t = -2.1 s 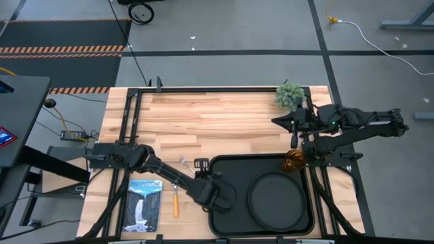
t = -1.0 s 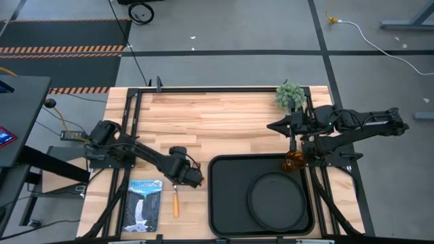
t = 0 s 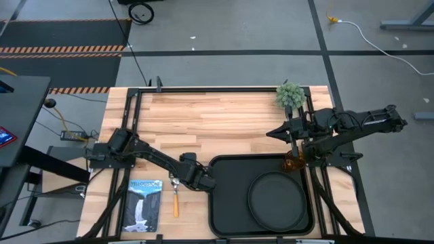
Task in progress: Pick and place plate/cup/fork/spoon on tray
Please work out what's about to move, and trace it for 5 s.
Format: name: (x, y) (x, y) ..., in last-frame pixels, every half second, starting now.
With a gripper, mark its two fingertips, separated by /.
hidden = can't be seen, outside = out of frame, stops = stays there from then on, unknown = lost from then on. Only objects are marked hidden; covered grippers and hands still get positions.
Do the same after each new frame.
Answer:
fork with orange handle: hidden hidden hidden (193, 169) (193, 170) (193, 170) (193, 170) (193, 170) (193, 170) (205, 175) (217, 181)
robot's left gripper: (189, 169)/(197, 169) (188, 170)/(195, 170) (187, 172)/(193, 173) (190, 173)/(191, 174) (188, 169)/(194, 171) (191, 166)/(196, 168) (192, 165)/(196, 167) (192, 167)/(197, 169) (195, 168)/(195, 168) (200, 166)/(200, 167) (225, 184)/(225, 184)
robot's right gripper: (267, 135)/(267, 135) (268, 139)/(268, 139) (269, 141)/(269, 141) (269, 141)/(269, 141) (269, 141)/(269, 141) (269, 141)/(269, 140) (269, 141)/(269, 140) (269, 141)/(269, 140) (269, 140)/(269, 140) (272, 139)/(272, 139) (278, 135)/(278, 135)

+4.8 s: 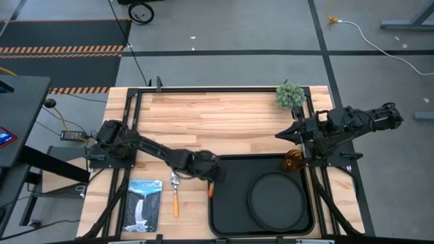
fork with orange handle: (214, 178) (222, 186) (231, 193) (238, 199) stops
robot's left gripper: (214, 175)/(214, 175) (231, 191)/(231, 191) (241, 196)/(241, 196) (238, 197)/(240, 197) (237, 195)/(241, 196) (207, 198)/(209, 200) (187, 192)/(187, 192) (180, 188)/(180, 188) (173, 191)/(174, 191) (171, 188)/(178, 188) (174, 194)/(181, 194)

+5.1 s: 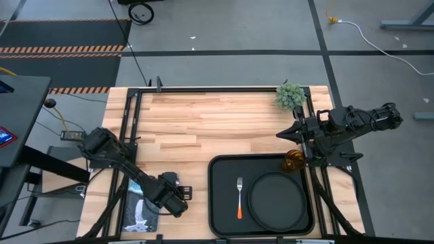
spoon with yellow-orange handle: (176, 195) (176, 195) (179, 194) (186, 192) (204, 191) (222, 191) (228, 195) (229, 199) stops
robot's left gripper: (174, 194)/(181, 194) (175, 193)/(178, 194) (177, 192)/(179, 192) (186, 191)/(188, 191) (206, 189)/(208, 189) (223, 189)/(225, 189) (229, 193)/(231, 193) (229, 197)/(231, 197) (227, 195)/(232, 196) (229, 192)/(233, 196) (248, 167)/(248, 170)

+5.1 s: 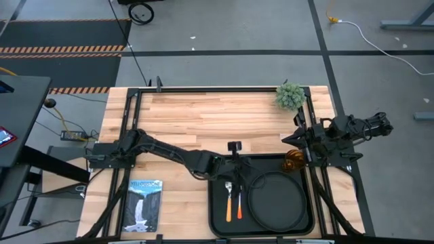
robot's left gripper: (250, 161)/(251, 164) (252, 135)/(251, 138) (251, 131)/(251, 132) (237, 136)/(237, 136) (240, 139)/(240, 139) (234, 143)/(234, 143) (243, 139)/(243, 140) (217, 119)/(217, 119) (211, 123)/(211, 124) (174, 82)/(174, 83) (145, 71)/(145, 71)
robot's right gripper: (283, 141)/(283, 141) (281, 138)/(281, 138) (277, 129)/(277, 129) (277, 123)/(277, 122) stops

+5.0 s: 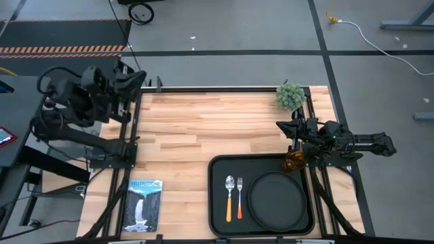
robot's left gripper: (145, 71)/(145, 72) (145, 89)/(145, 89) (145, 105)/(145, 105) (143, 115)/(143, 115) (151, 120)/(151, 120) (165, 127)/(165, 128) (169, 133)/(169, 134) (170, 133)/(170, 134) (170, 135)/(170, 135) stops

